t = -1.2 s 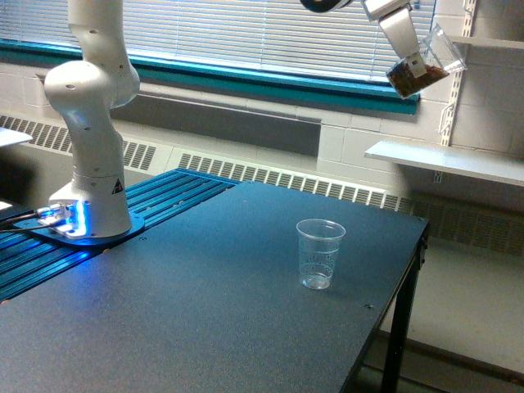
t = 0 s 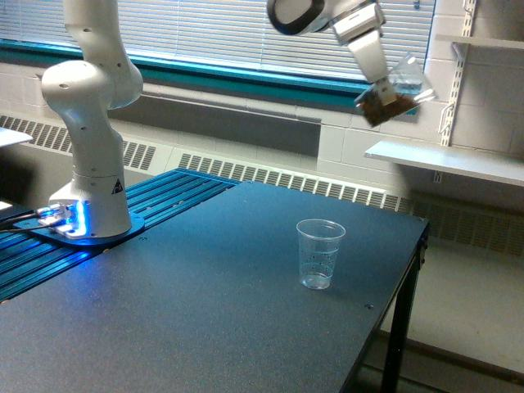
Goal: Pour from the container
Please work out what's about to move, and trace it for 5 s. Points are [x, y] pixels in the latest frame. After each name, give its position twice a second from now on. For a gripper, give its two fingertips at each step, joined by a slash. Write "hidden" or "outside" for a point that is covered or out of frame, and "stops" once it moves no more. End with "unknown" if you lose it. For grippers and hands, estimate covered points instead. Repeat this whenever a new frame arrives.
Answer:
clear glass container: [395, 91] [360, 114] [318, 138] [289, 158] [288, 166] [286, 174] [285, 183] stops
brown pellets: [383, 108] [348, 130] [305, 154] [277, 172] [275, 179] [274, 187] [273, 194] [274, 194] [276, 194] [281, 197] [286, 201]
gripper: [388, 101]/[389, 100] [353, 124]/[353, 123] [315, 145]/[316, 145] [287, 165]/[287, 164] [274, 176]/[274, 175] [270, 187]/[270, 187] [279, 188]/[279, 187] [281, 186]/[281, 186] [279, 186]/[279, 186] [279, 188]/[278, 188] [283, 185]/[282, 185]

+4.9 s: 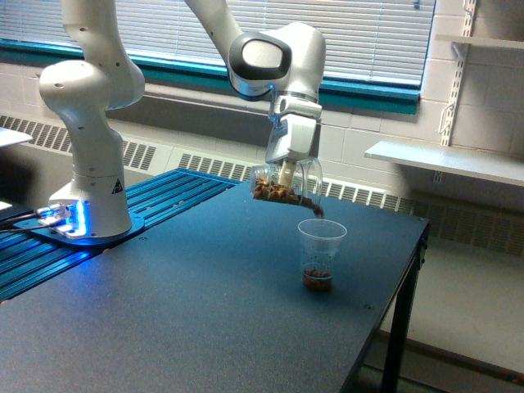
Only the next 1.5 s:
brown pellets: [283, 196] [296, 221] [308, 246] [320, 271]
gripper: [282, 186]/[281, 186] [285, 182]/[284, 183] [286, 179]/[285, 179] [287, 174]/[286, 175]

